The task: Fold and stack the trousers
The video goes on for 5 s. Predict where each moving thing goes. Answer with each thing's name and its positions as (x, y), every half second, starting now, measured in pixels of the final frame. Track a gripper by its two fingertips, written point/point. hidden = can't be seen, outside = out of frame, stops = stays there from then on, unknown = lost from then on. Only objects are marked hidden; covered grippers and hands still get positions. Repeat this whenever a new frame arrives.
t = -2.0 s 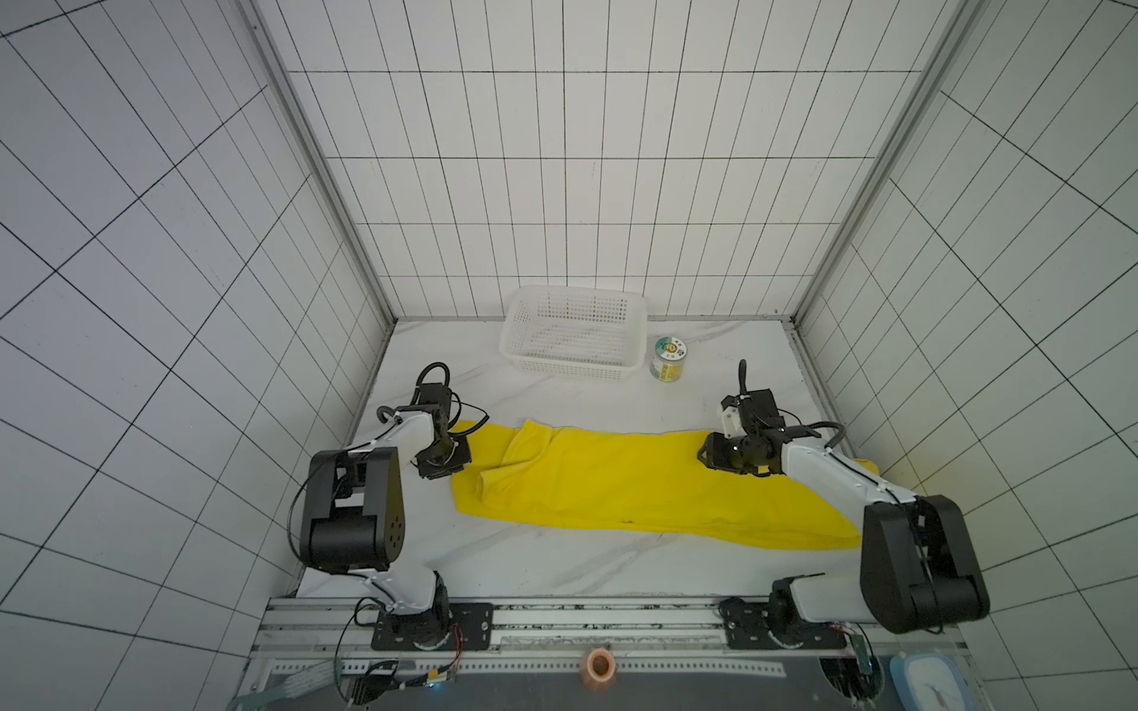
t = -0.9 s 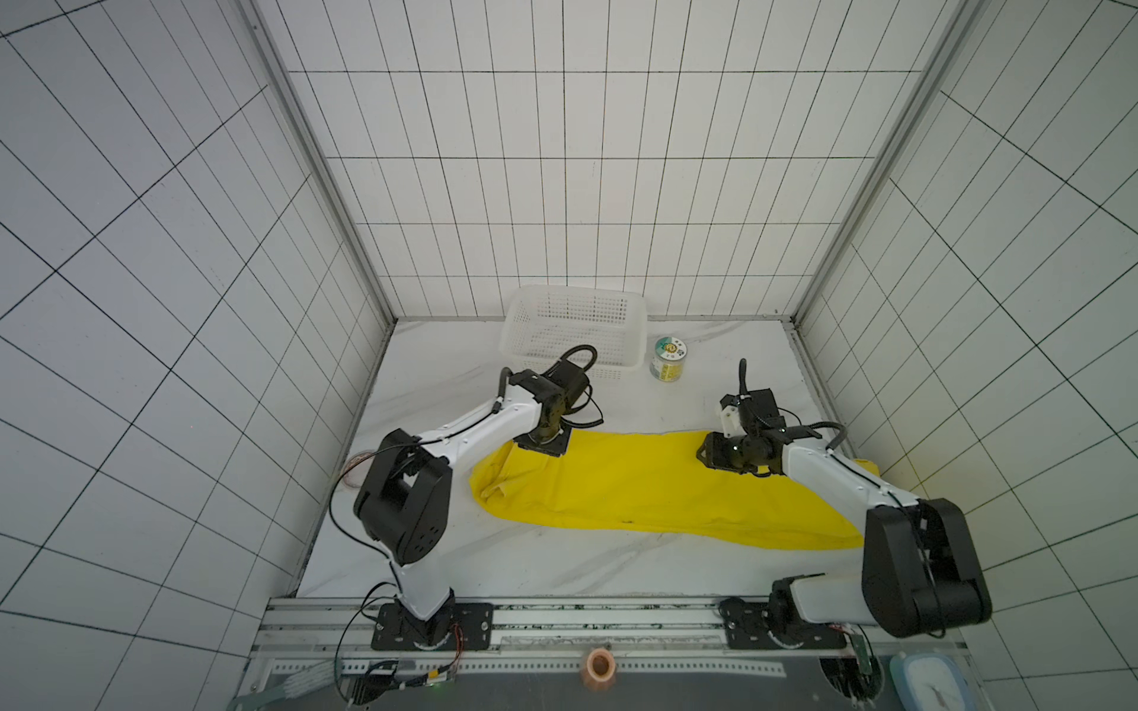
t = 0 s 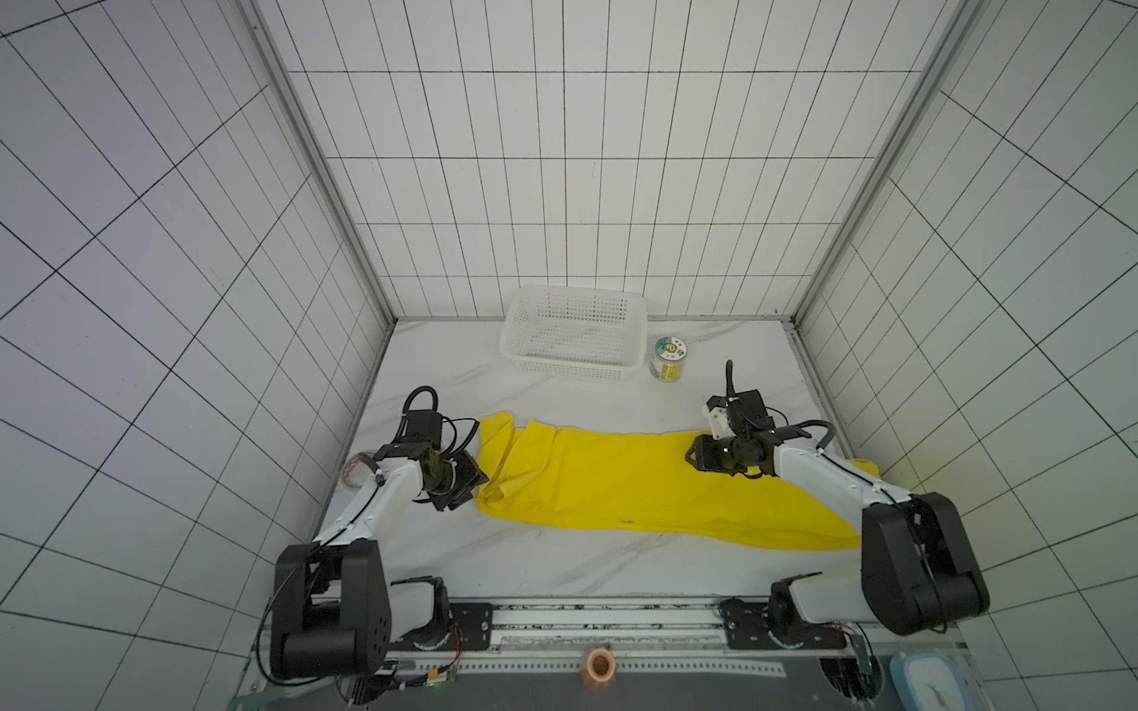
yellow trousers: (669, 483) (669, 483) (665, 483) (644, 482) stops
robot's left gripper: (473, 494)/(487, 479) (474, 463)/(483, 455) (457, 461)/(457, 460) (407, 495)/(414, 490) (432, 482)/(451, 468) (473, 497)/(490, 483) (471, 482)/(488, 473) (474, 474)/(474, 474) (426, 445)/(426, 445) (386, 477)/(387, 477) (376, 476)/(403, 462)

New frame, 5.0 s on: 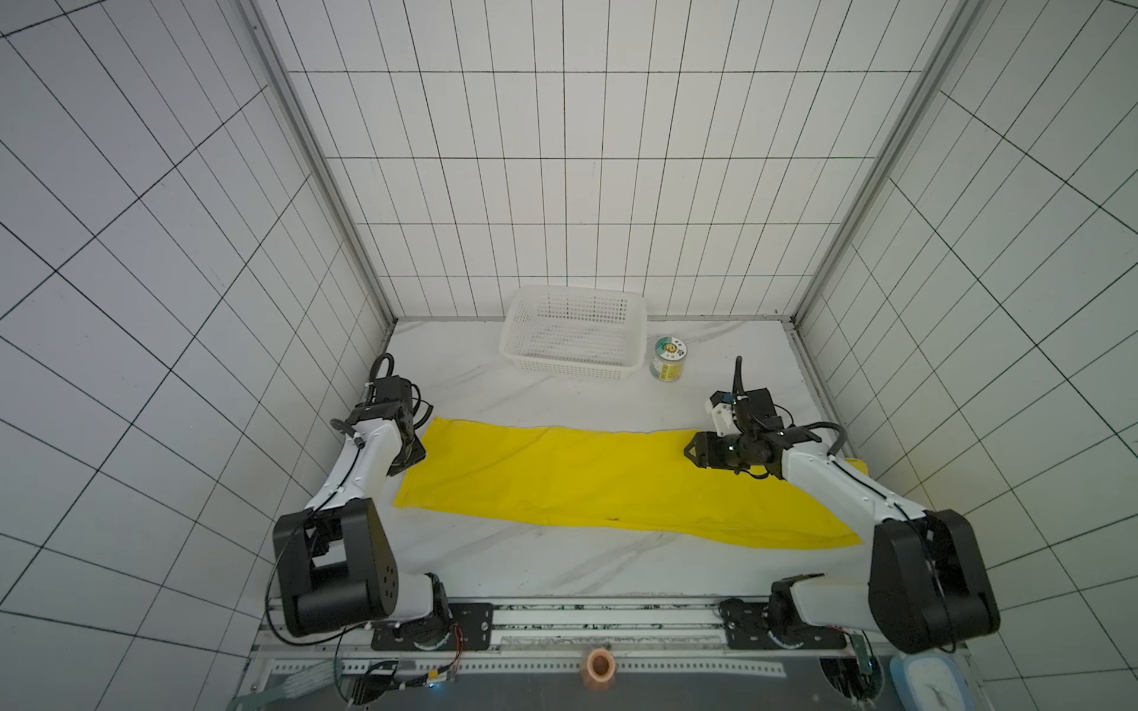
yellow trousers: (637, 480) (637, 480) (637, 480) (637, 478) (637, 478) (658, 480) (681, 483) (696, 485) stops
robot's left gripper: (376, 476)/(403, 462) (411, 449)/(440, 444) (410, 442)/(434, 437) (431, 433)/(433, 432) (422, 429)/(423, 429) (501, 408)/(501, 407) (621, 431)/(621, 431) (666, 442)/(667, 442) (677, 440)/(678, 440) (686, 430)/(688, 429) (680, 426)/(703, 420)
robot's right gripper: (685, 452)/(706, 454) (684, 449)/(712, 450) (684, 453)/(713, 452) (684, 454)/(713, 453) (681, 453)/(710, 453) (687, 437)/(715, 438) (715, 424)/(745, 429) stops

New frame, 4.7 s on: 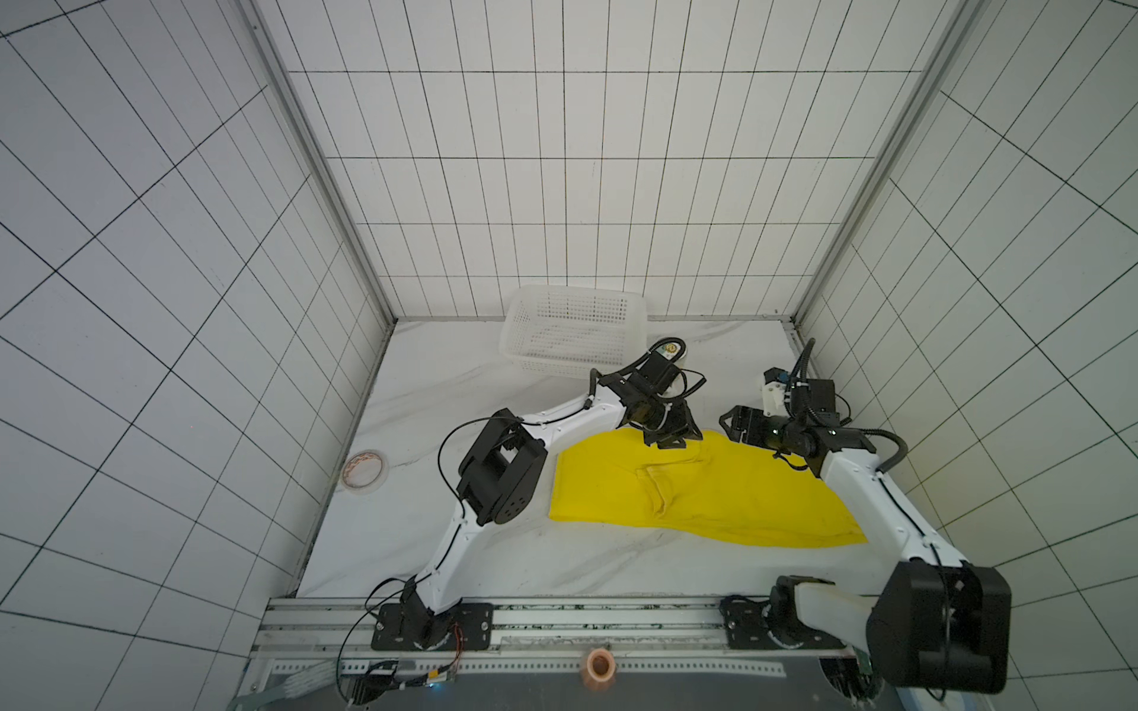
yellow trousers: (702, 485) (702, 485) (702, 485) (702, 485) (702, 485) (702, 485) (662, 473) (598, 455) (593, 453) (613, 459) (621, 457)
robot's left gripper: (689, 443)/(703, 437) (612, 416)/(635, 412) (563, 465)/(578, 463) (564, 466)/(575, 465) (561, 464)/(577, 463) (568, 470)/(572, 470) (510, 434)/(511, 434) (441, 414)/(442, 413) (548, 402)/(549, 402) (641, 451)/(642, 451) (669, 439)/(670, 439)
robot's right gripper: (721, 420)/(752, 426) (691, 428)/(712, 428) (624, 488)/(636, 482) (660, 486)/(676, 481) (699, 480)/(718, 480) (687, 463)/(716, 466) (687, 444)/(718, 449) (680, 441)/(709, 445) (694, 431)/(721, 437) (695, 441)/(718, 450) (692, 462)/(711, 470)

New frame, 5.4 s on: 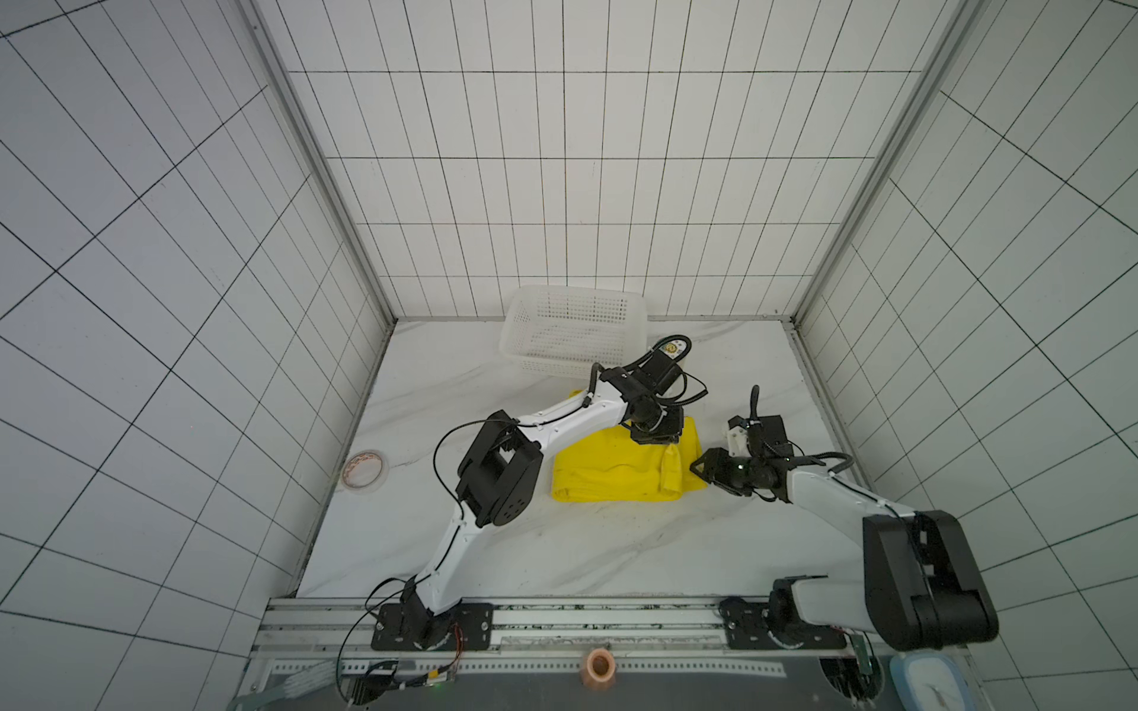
yellow trousers: (626, 451) (631, 450) (635, 448) (642, 446) (642, 446) (631, 446) (626, 443) (626, 443) (622, 442) (578, 436) (477, 417)
robot's left gripper: (678, 441)/(679, 441) (688, 431)/(689, 431) (689, 429)/(701, 427) (665, 388)/(683, 386) (589, 418)/(604, 417) (579, 418)/(594, 418) (545, 404)/(568, 406) (498, 414)/(530, 415) (553, 446)/(575, 449) (512, 436)/(517, 436) (409, 417)/(414, 416)
robot's right gripper: (691, 467)/(707, 475) (692, 472)/(703, 478) (695, 474)/(710, 481) (712, 440)/(725, 445) (695, 442)/(705, 445) (696, 453)/(708, 458) (699, 429)/(727, 434) (711, 414)/(744, 418) stops

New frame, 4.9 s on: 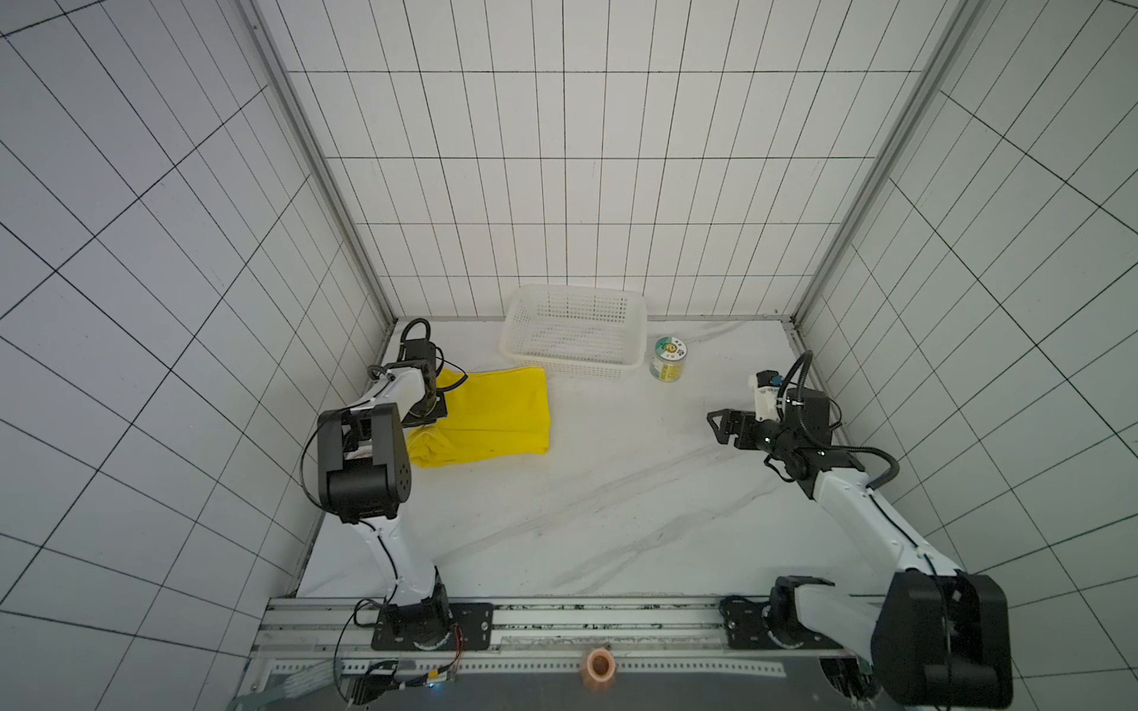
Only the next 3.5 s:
yellow trousers: (478, 418) (468, 412) (458, 406) (445, 395) (434, 370) stops
robot's left gripper: (418, 422)/(423, 421) (387, 407)/(407, 402) (431, 399)/(461, 393) (445, 406)/(471, 400) (440, 374)/(463, 371) (451, 368)/(480, 365) (435, 405)/(474, 403) (440, 403)/(482, 401)
robot's right gripper: (709, 416)/(744, 418) (709, 419)/(743, 422) (708, 421)/(742, 423) (709, 422)/(743, 424) (708, 426)/(743, 428) (716, 409)/(754, 413) (751, 392)/(794, 402) (730, 403)/(772, 404)

